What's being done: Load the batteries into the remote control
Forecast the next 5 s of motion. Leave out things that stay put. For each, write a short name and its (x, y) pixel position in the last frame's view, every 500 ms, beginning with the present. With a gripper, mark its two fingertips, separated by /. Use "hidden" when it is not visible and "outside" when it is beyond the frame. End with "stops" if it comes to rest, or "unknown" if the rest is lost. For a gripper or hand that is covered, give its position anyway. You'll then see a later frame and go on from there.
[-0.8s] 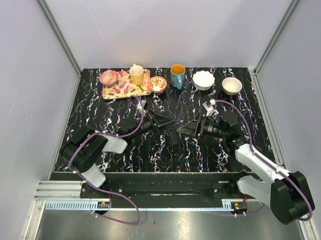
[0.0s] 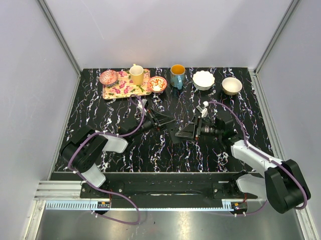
robot's left gripper: (175, 119)/(175, 118) (176, 119)/(176, 118) (176, 120)/(176, 119) (176, 120)/(176, 120) (175, 121)/(176, 120) (174, 120)/(174, 119) (173, 118)/(173, 118) (177, 123)/(177, 122) (178, 125)/(178, 124) (178, 125)/(178, 124) (177, 121)/(177, 120)
robot's right gripper: (176, 134)/(178, 137) (174, 134)/(175, 136) (173, 136)/(175, 137) (173, 136)/(174, 136) (173, 136)/(173, 136) (171, 134)/(171, 135) (170, 132)/(171, 132) (172, 129)/(173, 131) (169, 132)/(171, 134) (169, 133)/(171, 135) (168, 138)/(169, 138)

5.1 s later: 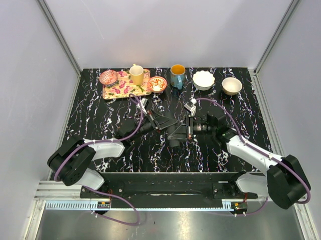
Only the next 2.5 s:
black remote control: (172, 130) (191, 100) hidden hidden hidden (195, 111)
robot's left gripper: (177, 121)/(177, 120) (147, 112)/(147, 105) (131, 121)/(141, 114) (129, 130)/(139, 124) (131, 133)/(141, 127) (126, 134)/(139, 127)
robot's right gripper: (169, 138)/(169, 138) (187, 118)/(188, 118) (206, 115)/(207, 115) (202, 115)/(203, 115) (196, 120)/(205, 116) (193, 119)/(209, 120)

